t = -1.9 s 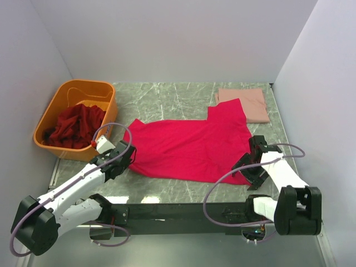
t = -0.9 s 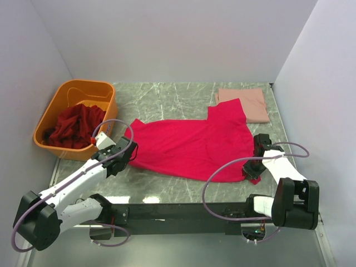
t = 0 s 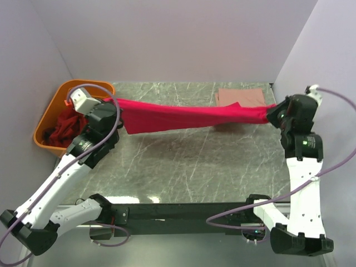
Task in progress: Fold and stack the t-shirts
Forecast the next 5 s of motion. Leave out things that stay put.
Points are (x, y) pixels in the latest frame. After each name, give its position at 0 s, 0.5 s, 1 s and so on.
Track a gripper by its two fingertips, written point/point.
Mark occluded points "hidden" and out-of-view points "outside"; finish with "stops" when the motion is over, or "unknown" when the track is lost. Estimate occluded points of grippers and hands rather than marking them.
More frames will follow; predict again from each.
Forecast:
bright red t-shirt: (186, 116) (199, 108) (195, 83) (188, 79) (191, 120) (192, 130) (190, 142) (190, 148) stops
folded dusty pink t-shirt: (242, 106) hidden (242, 106) (242, 106) (242, 106) (243, 108) (244, 112) stops
robot's left gripper: (109, 103)/(109, 103) (94, 75)/(94, 75) (103, 43)/(103, 43) (110, 81)/(110, 81) (123, 136)/(123, 136) (123, 147)/(123, 147) (116, 169)/(116, 169) (114, 176)/(115, 175) (111, 174)/(119, 156) (125, 124)/(138, 110) (129, 116)/(141, 106)
robot's right gripper: (269, 109)/(270, 110) (281, 74)/(282, 75) (271, 40)/(272, 40) (258, 83)/(258, 83) (243, 138)/(244, 139) (246, 147)/(247, 147) (243, 169)/(244, 169) (243, 173)/(247, 178) (245, 152)/(256, 166) (224, 114)/(239, 122) (226, 102)/(241, 110)

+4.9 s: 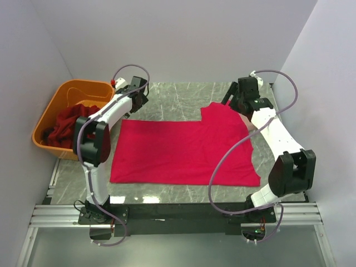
robot's left gripper: (128, 113)/(140, 103) (130, 123)/(141, 115) (132, 123)/(136, 120) (133, 123)/(133, 123) stops
robot's right gripper: (225, 101)/(240, 109) (228, 104)/(243, 111) (229, 105)/(244, 112) (222, 94)/(237, 98) (220, 92)/(234, 93) (224, 98)/(234, 98) (224, 104)/(230, 105) (228, 100)/(228, 101) (224, 100)/(230, 101) (227, 100)/(227, 100) (230, 109)/(230, 109)

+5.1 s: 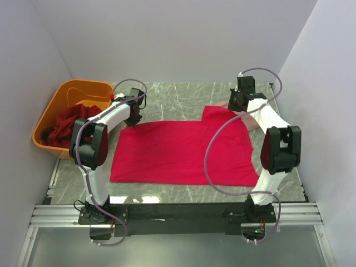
bright red t-shirt: (189, 150) (186, 152) (186, 151) (185, 155) (185, 161) (186, 162) (186, 163) (186, 163) (185, 163) (180, 164) (162, 163)
robot's left gripper: (134, 124)/(134, 124) (131, 124)/(131, 124) (130, 120)/(130, 120) (131, 130)/(131, 130) (127, 140)/(127, 140) (126, 144)/(126, 144) (115, 165)/(120, 160) (125, 153)/(140, 141) (125, 152)/(139, 141) (121, 161)/(135, 150) (118, 183)/(134, 171)
robot's right gripper: (230, 109)/(230, 109) (234, 113)/(234, 113) (234, 112)/(234, 112) (236, 123)/(236, 123) (237, 139)/(237, 139) (240, 143)/(240, 143) (238, 164)/(247, 171) (225, 150)/(237, 158) (221, 152)/(233, 159) (211, 152)/(225, 157) (173, 129)/(186, 129)

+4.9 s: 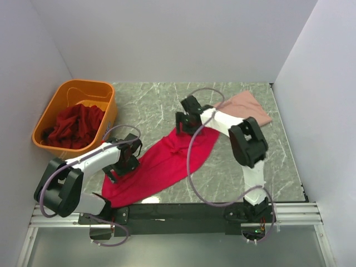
bright red t-shirt: (161, 164) (164, 160) (166, 159) (166, 159) (172, 154) (184, 147) (184, 147) (183, 147) (183, 148) (181, 150) (180, 152)
robot's left gripper: (117, 181)/(132, 170) (126, 195)/(143, 184) (132, 170)/(151, 162) (159, 172)/(177, 173) (173, 164)/(190, 166) (188, 147)/(205, 146) (159, 168)/(176, 167) (164, 192)/(170, 191) (164, 195)/(164, 195) (157, 204)/(157, 204) (155, 207)/(155, 207)
robot's right gripper: (177, 135)/(190, 135) (170, 112)/(182, 112) (181, 112)/(194, 114) (182, 135)/(196, 136) (181, 118)/(193, 120) (186, 102)/(196, 105) (195, 99)/(207, 103) (199, 138)/(212, 143) (199, 136)/(212, 140) (193, 164)/(207, 164) (194, 216)/(206, 207)

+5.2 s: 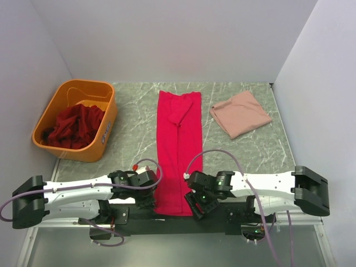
bright red t-shirt: (179, 152) (179, 145) (180, 137) (180, 130) (180, 127) (180, 127) (180, 127) (180, 127) (179, 129) (177, 136) (175, 134)
robot's left gripper: (156, 206)/(156, 206) (157, 198)/(157, 198) (158, 161)/(158, 161) (163, 133)/(163, 133) (164, 125)/(164, 125) (159, 124)/(174, 118) (151, 144)/(167, 138) (154, 159)/(164, 155) (159, 157)/(161, 156) (157, 164)/(157, 164) (154, 158)/(154, 158)
robot's right gripper: (195, 220)/(206, 212) (199, 208)/(199, 208) (196, 158)/(196, 158) (194, 134)/(194, 134) (194, 130)/(194, 130) (190, 124)/(201, 126) (194, 137)/(205, 139) (196, 160)/(205, 162) (197, 160)/(204, 161) (198, 169)/(198, 169) (197, 157)/(197, 157)

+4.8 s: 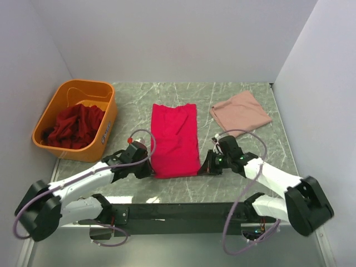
bright red t-shirt: (175, 141) (174, 126) (175, 122) (174, 116) (174, 117) (173, 117) (172, 117) (195, 119) (208, 118) (219, 116) (227, 112)
robot's left gripper: (155, 173)/(155, 173) (153, 132)/(153, 132) (154, 108)/(154, 108) (153, 102)/(159, 99) (145, 106)/(159, 99) (138, 120)/(152, 112) (130, 122)/(145, 114) (126, 123)/(141, 114) (124, 123)/(140, 114) (123, 123)/(138, 114) (121, 124)/(136, 114)
robot's right gripper: (199, 173)/(199, 173) (195, 128)/(195, 128) (196, 107)/(196, 107) (189, 96)/(197, 99) (191, 109)/(201, 112) (189, 115)/(197, 117) (191, 116)/(191, 116) (211, 111)/(211, 111) (220, 108)/(220, 108) (230, 102)/(230, 102) (235, 98)/(235, 98)

